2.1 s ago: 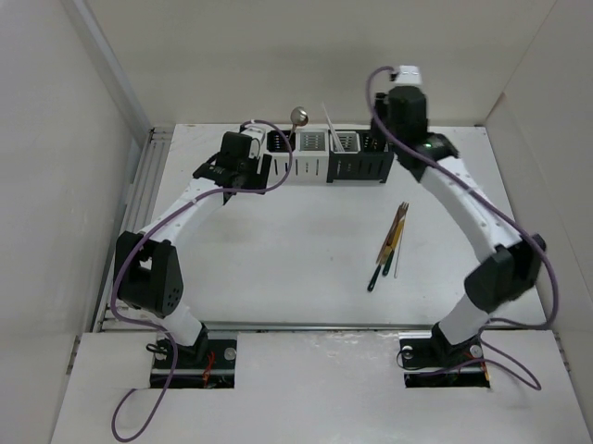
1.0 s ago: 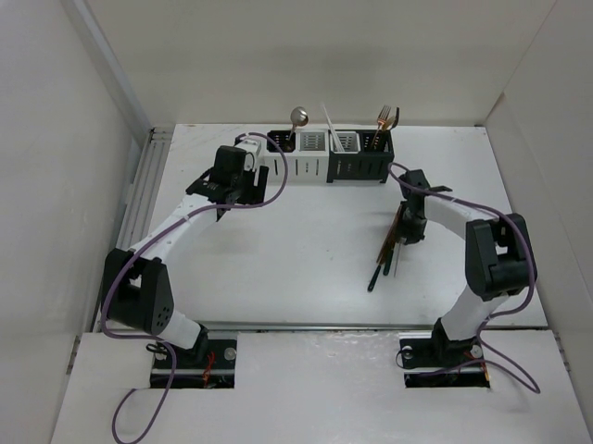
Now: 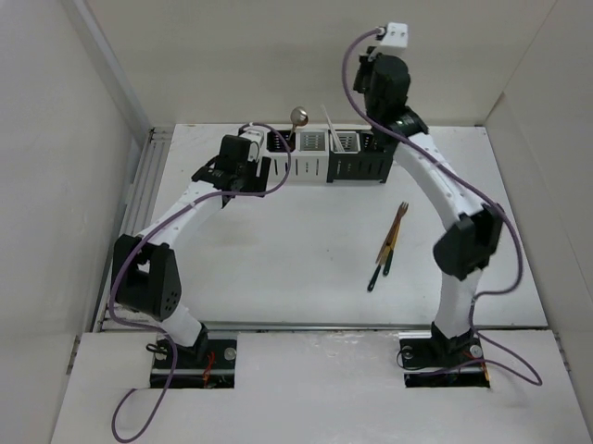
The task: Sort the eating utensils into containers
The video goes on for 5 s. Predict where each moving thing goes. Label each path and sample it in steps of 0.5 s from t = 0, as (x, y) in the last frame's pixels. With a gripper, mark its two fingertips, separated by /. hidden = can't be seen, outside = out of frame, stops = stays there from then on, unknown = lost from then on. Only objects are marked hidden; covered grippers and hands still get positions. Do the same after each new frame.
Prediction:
white chopstick: hidden hidden (439, 169) (439, 174) (438, 179) (425, 205) (423, 208) (421, 205) (425, 205) (433, 214) (433, 214)
robot's right gripper: (364, 63)/(364, 63) (359, 116)/(370, 116) (448, 120)/(471, 135) (444, 145)/(466, 158) (442, 178)/(461, 184) (434, 203)/(455, 208) (430, 208)/(455, 209) (421, 207)/(439, 203) (423, 205)/(426, 204) (431, 208)/(445, 208) (434, 216)/(436, 216)

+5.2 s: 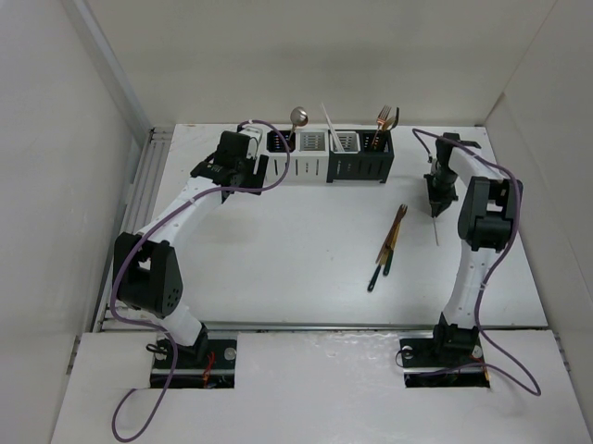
white chopstick: (434, 214) (400, 161) (357, 93) (345, 109) hidden hidden (374, 140) stops
gold knife with dark handle: (381, 264) (381, 264) (381, 264) (381, 264) (381, 264) (381, 264) (381, 264) (381, 264) (381, 264) (376, 261) (366, 255)
robot's left gripper: (230, 178)/(256, 185) (229, 176)/(255, 182) (229, 177)/(255, 183) (228, 177)/(254, 183) (228, 177)/(254, 183) (259, 174)/(284, 186) (338, 195)/(358, 213) (375, 222)/(389, 241) (387, 224)/(402, 239) (387, 229)/(397, 239) (390, 231)/(393, 234)
robot's right gripper: (435, 216)/(435, 216) (459, 154)/(459, 154) (359, 93)/(360, 93) (343, 109)/(343, 109) (334, 146)/(346, 144) (384, 114)/(417, 119) (420, 167)/(451, 178) (446, 184)/(472, 194) (463, 189)/(489, 201) (464, 195)/(490, 205) (464, 195)/(491, 206)

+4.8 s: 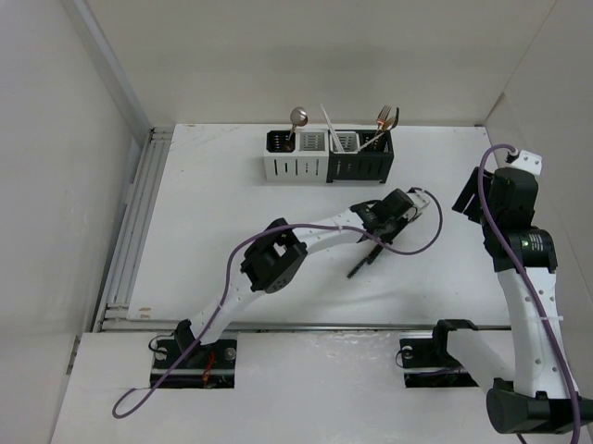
white chopstick: (374, 140) (374, 140) (374, 140) (374, 140) hidden hidden hidden (374, 140) (371, 142) (364, 148) (364, 148)
copper fork: (395, 233) (391, 230) (379, 205) (365, 166) (359, 148) (359, 148) hidden (401, 104) (382, 131) (370, 138) (370, 138)
robot's left gripper: (391, 232)/(393, 234) (390, 226)/(393, 229) (385, 214)/(387, 217) (349, 158)/(353, 161) (346, 158)/(350, 161) (352, 163)/(355, 166) (326, 156)/(355, 179) (295, 151)/(325, 169) (290, 167)/(318, 183) (301, 167)/(326, 184) (350, 208)/(361, 226)
robot's right gripper: (464, 195)/(490, 206) (463, 196)/(491, 207) (467, 183)/(496, 194) (407, 154)/(432, 162) (363, 151)/(379, 155) (350, 142)/(358, 147) (361, 129)/(361, 129) (399, 86)/(399, 86) (379, 125)/(379, 125) (381, 125)/(399, 128) (444, 99)/(471, 108)

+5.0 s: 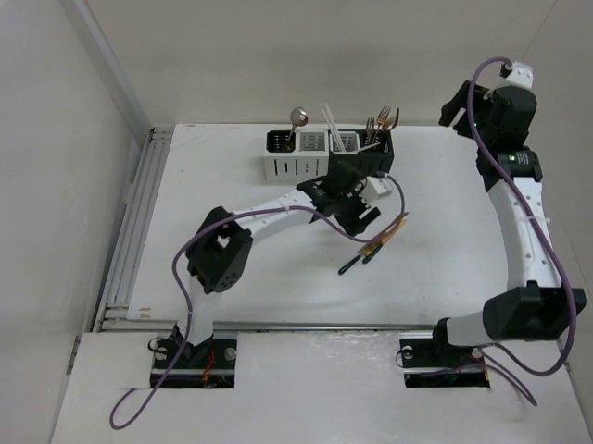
gold knife with dark handle: (385, 241) (385, 241) (383, 245) (377, 260) (376, 263) (378, 233) (382, 182) (367, 109) (330, 91) (326, 104) (322, 124)
robot's left gripper: (353, 213)/(363, 231) (381, 234)/(386, 245) (381, 246)/(386, 255) (374, 263)/(377, 271) (367, 263)/(371, 275) (373, 266)/(374, 268) (373, 241)/(375, 245) (347, 127)/(351, 130) (323, 110)/(326, 111) (322, 121)/(325, 123) (317, 139)/(320, 140)
robot's right gripper: (444, 107)/(471, 116) (440, 162)/(467, 170) (447, 171)/(475, 179) (447, 171)/(476, 180) (448, 171)/(476, 180) (451, 171)/(480, 181) (465, 156)/(496, 167) (471, 125)/(500, 137) (453, 127)/(478, 138) (461, 115)/(489, 126) (464, 112)/(493, 122)

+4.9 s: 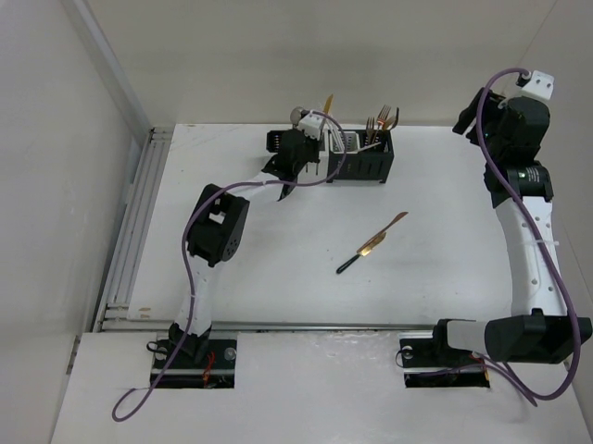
gold knife with dark handle: (322, 121) (322, 139) hidden (322, 139) stops
gold knife with dark handle: (361, 253) (361, 253) (361, 253) (361, 253) (361, 253) (360, 252) (362, 254) (356, 235) (355, 94) (331, 110) (325, 128)
robot's left gripper: (318, 139)/(321, 140) (303, 133)/(324, 141) (321, 131)/(343, 148) (351, 238)/(358, 263) (354, 245)/(361, 263) (350, 254)/(354, 264) (359, 254)/(359, 256) (356, 246)/(357, 249) (346, 108)/(348, 109) (325, 123)/(327, 125) (314, 134)/(324, 140)
robot's right gripper: (464, 112)/(493, 122) (465, 113)/(496, 123) (454, 122)/(486, 129) (446, 161)/(477, 168) (447, 172)/(478, 179) (451, 172)/(483, 180) (455, 172)/(487, 179) (457, 172)/(490, 180) (459, 158)/(490, 168) (459, 144)/(489, 155) (462, 139)/(492, 149)

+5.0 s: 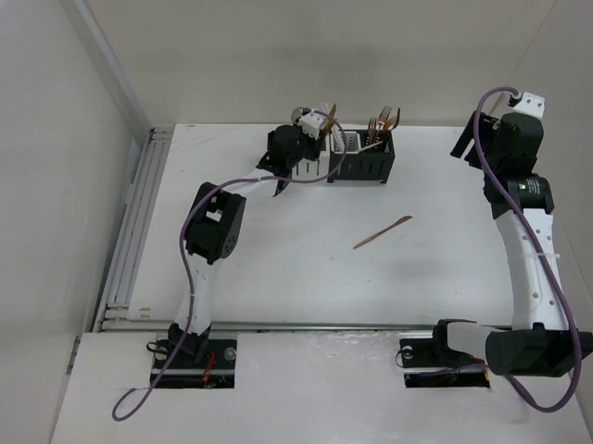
copper knife: (383, 232) (383, 232) (383, 232) (383, 232) (387, 237) (365, 211) (354, 111) (334, 114) (326, 108) (321, 132) (320, 132)
robot's left gripper: (314, 134)/(324, 140) (306, 110)/(329, 126) (378, 209)/(385, 234) (372, 221)/(383, 245) (383, 238)/(383, 240) (363, 213)/(364, 215) (346, 119)/(348, 121) (327, 124)/(329, 125) (322, 112)/(324, 114) (317, 128)/(327, 135) (299, 96)/(324, 110)
robot's right gripper: (462, 139)/(492, 149) (451, 137)/(483, 146) (456, 148)/(494, 158) (475, 158)/(516, 171) (475, 161)/(516, 173) (477, 160)/(518, 173) (479, 142)/(519, 156) (473, 128)/(511, 142) (469, 123)/(506, 137) (471, 118)/(508, 131) (454, 120)/(490, 130)

